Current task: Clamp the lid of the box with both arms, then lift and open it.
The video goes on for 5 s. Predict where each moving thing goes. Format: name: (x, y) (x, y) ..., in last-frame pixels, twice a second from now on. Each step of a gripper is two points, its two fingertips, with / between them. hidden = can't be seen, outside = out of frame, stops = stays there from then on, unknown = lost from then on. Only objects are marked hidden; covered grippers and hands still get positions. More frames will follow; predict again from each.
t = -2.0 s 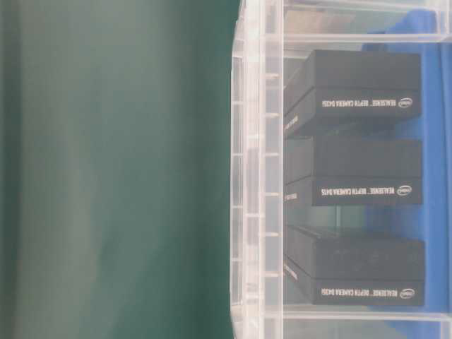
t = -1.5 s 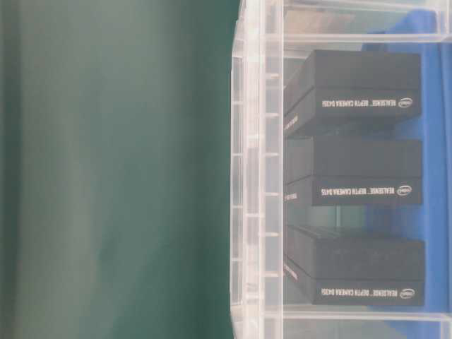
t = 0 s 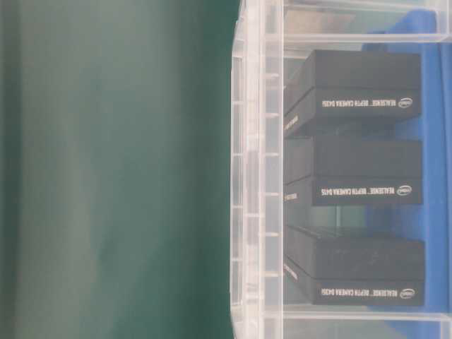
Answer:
clear plastic box lid: (248, 173) (248, 173) (248, 173) (248, 173) (248, 173) (248, 171) (248, 171) (242, 171) (219, 173) (198, 172) (196, 171)

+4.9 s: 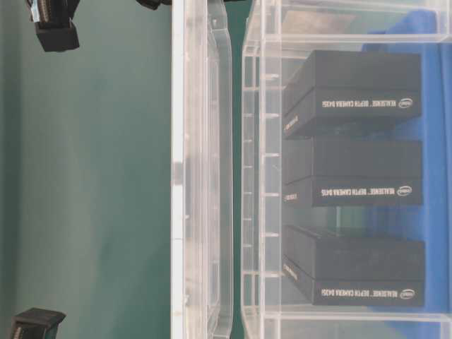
clear plastic box lid: (198, 172) (191, 171) (184, 171) (187, 171) (193, 174) (208, 175) (221, 175) (242, 175) (344, 173) (415, 173) hidden

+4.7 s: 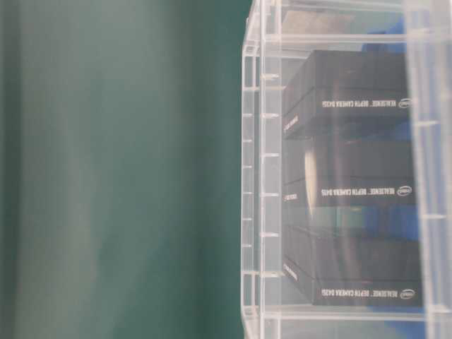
right gripper: outside outside outside outside outside outside outside outside outside (111, 16)/(118, 11) (127, 13)/(134, 8)

